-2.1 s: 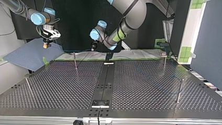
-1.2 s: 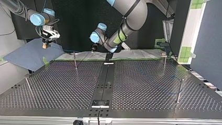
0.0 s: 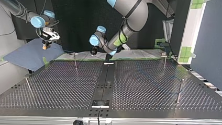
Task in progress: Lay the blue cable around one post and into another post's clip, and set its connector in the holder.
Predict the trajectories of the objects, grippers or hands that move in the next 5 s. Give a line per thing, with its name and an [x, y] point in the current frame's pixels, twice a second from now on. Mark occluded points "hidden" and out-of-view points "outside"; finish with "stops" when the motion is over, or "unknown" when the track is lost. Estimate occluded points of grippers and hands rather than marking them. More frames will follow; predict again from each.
robot's left gripper: [92, 56] [91, 57] [91, 56] [91, 55] [91, 57] [92, 57] [90, 55] [86, 54] [86, 49] stops
robot's right gripper: [47, 47] [46, 48] [46, 49] [47, 52] [46, 53] [45, 53] [46, 53] [51, 55] stops

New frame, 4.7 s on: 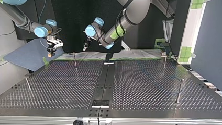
robot's left gripper: [84, 48] [86, 49] [91, 48] [89, 48] [89, 49] [95, 52] [99, 53] [102, 50] [106, 45] [113, 39] [122, 33]

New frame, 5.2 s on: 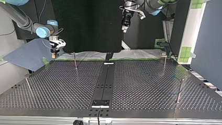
blue cable: [134, 59] [134, 59] [132, 59] [128, 61] [125, 63] [121, 64] [119, 63] [117, 64] stops
robot's right gripper: [56, 56] [57, 56] [53, 58] [49, 63] [42, 67] [37, 69] [32, 71] [29, 70] [24, 67] [23, 69] [25, 70]

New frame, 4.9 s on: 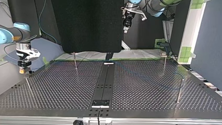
robot's right gripper: [25, 70] [24, 71] [28, 72] [28, 73] [28, 73] [30, 72] [29, 73] [29, 74] [28, 74] stops

